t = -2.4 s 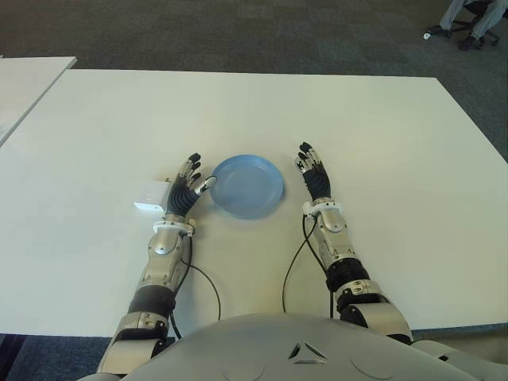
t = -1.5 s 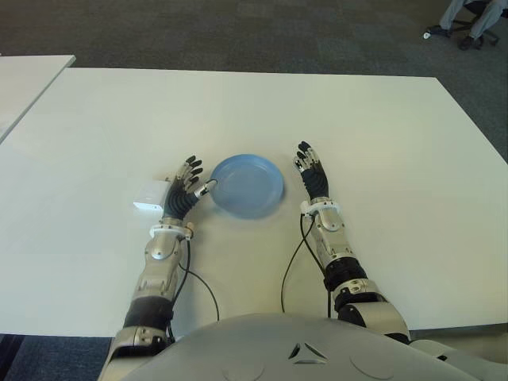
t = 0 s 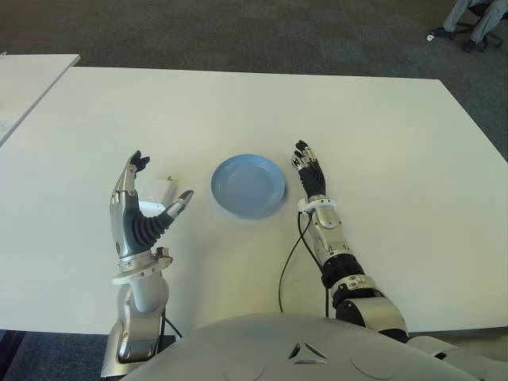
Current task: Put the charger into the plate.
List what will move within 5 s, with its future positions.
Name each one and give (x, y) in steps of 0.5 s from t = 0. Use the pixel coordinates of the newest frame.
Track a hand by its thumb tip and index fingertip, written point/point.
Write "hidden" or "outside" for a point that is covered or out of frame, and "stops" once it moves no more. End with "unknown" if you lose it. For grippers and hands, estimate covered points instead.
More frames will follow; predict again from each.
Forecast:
white charger: (155, 195) (155, 195) (155, 195) (155, 195) (154, 198) (152, 215) (149, 223) stops
left robot hand: (192, 192)/(139, 152) (189, 186)/(144, 149) (186, 180)/(150, 146) (186, 180)/(152, 147) (185, 183)/(151, 153) (182, 204)/(149, 178) (181, 212)/(145, 190) (179, 215)/(143, 194) (179, 219)/(142, 198) (178, 222)/(141, 202) (178, 226)/(141, 206)

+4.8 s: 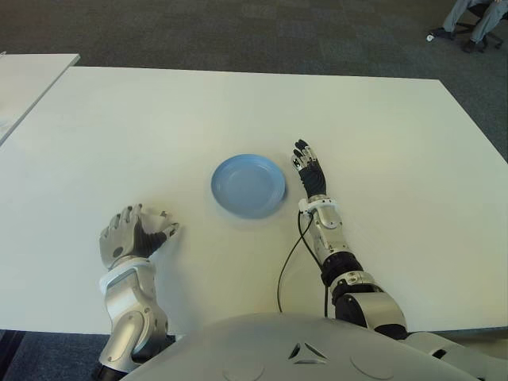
white charger: (148, 225) (149, 227) (150, 229) (151, 230) (149, 229) (146, 226) (142, 223) (138, 221) (143, 205) (160, 166) (189, 146)
left robot hand: (178, 225)/(141, 205) (178, 228)/(141, 209) (179, 230)/(141, 212) (178, 231)/(140, 213) (176, 229)/(135, 213) (173, 224)/(132, 212) (168, 221)/(128, 212) (163, 221)/(125, 211) (169, 205)/(129, 194) (189, 168)/(146, 151) (217, 153)/(178, 129)

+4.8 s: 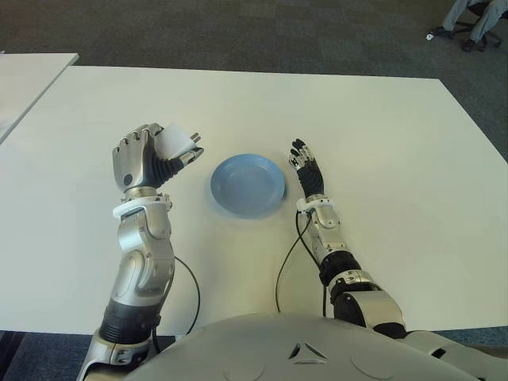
white charger: (174, 144) (212, 149) (238, 156) (244, 167) (248, 178) (242, 188) stops
left robot hand: (203, 149)/(161, 127) (237, 160)/(203, 131) (259, 171)/(232, 138) (263, 183)/(242, 149) (266, 193)/(250, 157) (265, 195)/(252, 155) (262, 198)/(251, 156) (261, 193)/(248, 151) (252, 178)/(233, 123) (214, 143)/(180, 97) (200, 157)/(178, 129)

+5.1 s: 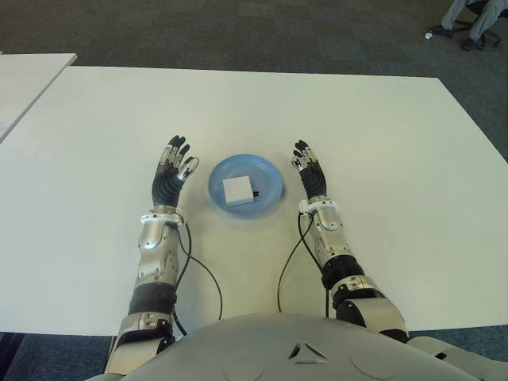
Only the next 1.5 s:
left robot hand: (198, 160)/(178, 136) (200, 163)/(182, 140) (202, 166)/(186, 144) (205, 170)/(190, 148)

